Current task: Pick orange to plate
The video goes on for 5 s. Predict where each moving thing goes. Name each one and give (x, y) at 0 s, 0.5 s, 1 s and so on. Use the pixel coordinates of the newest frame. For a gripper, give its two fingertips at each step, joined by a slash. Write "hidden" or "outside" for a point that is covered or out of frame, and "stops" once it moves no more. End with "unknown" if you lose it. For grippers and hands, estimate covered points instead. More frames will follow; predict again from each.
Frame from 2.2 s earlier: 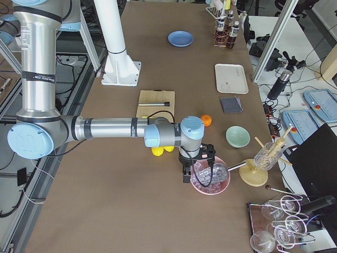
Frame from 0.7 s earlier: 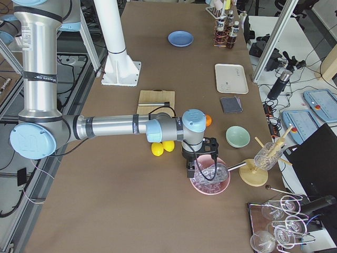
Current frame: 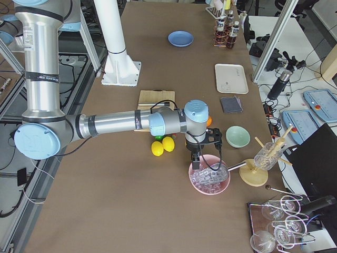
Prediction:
blue plate: (181, 38) (181, 38) (181, 38) (181, 38) (181, 38) (181, 38) (181, 38) (181, 38) (183, 37) (189, 44) (196, 53)
robot's left gripper: outside outside outside (202, 8)/(200, 11) (197, 16)/(196, 19) (189, 22)/(188, 24) (184, 31)/(183, 32) (183, 32)/(183, 33) (183, 32)/(183, 32) (194, 33)/(194, 33) (196, 44)/(196, 44)
robot's right gripper: (193, 151)/(195, 168) (195, 149)/(198, 166) (196, 150)/(200, 168) (197, 131)/(198, 148) (199, 119)/(199, 133) (204, 113)/(204, 126) stops

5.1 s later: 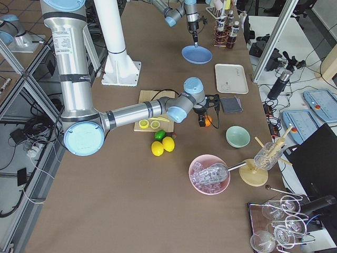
blue plate: (197, 55) (194, 62) (191, 68) (188, 75) stops
orange: (206, 121) (206, 121) (206, 121) (206, 121) (206, 121) (206, 121) (206, 121) (206, 121) (206, 121) (206, 118) (206, 112)
robot's left gripper: (195, 47)/(195, 48) (190, 60)/(190, 61) (188, 64)/(188, 64) (189, 61)/(189, 63) (196, 33)/(195, 37) (195, 13)/(192, 16) (193, 10)/(190, 13) stops
robot's right gripper: (204, 111)/(204, 125) (204, 111)/(204, 125) (204, 111)/(204, 125) (204, 111)/(204, 124) (206, 107)/(206, 120) (211, 102)/(211, 114) (211, 110)/(212, 121) (209, 112)/(210, 123) (206, 114)/(208, 124) (204, 115)/(205, 126) (204, 116)/(205, 125)

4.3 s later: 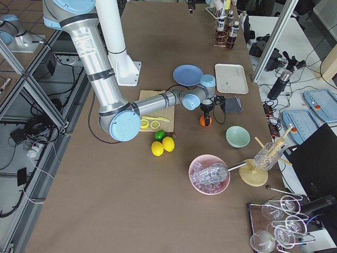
orange: (206, 121) (206, 115) (205, 109) (202, 95) (194, 76) (188, 75) stops
robot's left gripper: (193, 9)/(191, 13) (194, 9)/(191, 13) (193, 9)/(191, 13) (192, 7)/(191, 11) (187, 6)/(186, 10) (184, 6)/(183, 10) (184, 6)/(183, 10) (183, 6)/(182, 10) (181, 6)/(181, 11) (179, 3)/(179, 8) outside
robot's right gripper: (205, 114)/(206, 125) (204, 116)/(205, 126) (205, 112)/(206, 120) (203, 90)/(202, 98) (194, 73)/(192, 80) (188, 71)/(185, 78) (186, 74)/(184, 80) (188, 69)/(186, 77) (197, 65)/(195, 74) (206, 76)/(207, 86) (209, 103)/(212, 115)

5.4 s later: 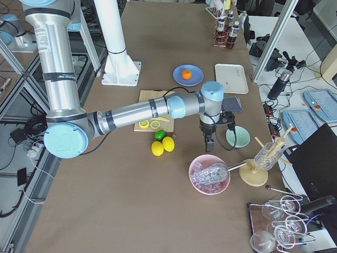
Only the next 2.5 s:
robot's right gripper: (205, 135)/(208, 150) (188, 162)/(187, 180) (186, 163)/(185, 181) (186, 160)/(185, 179) stops

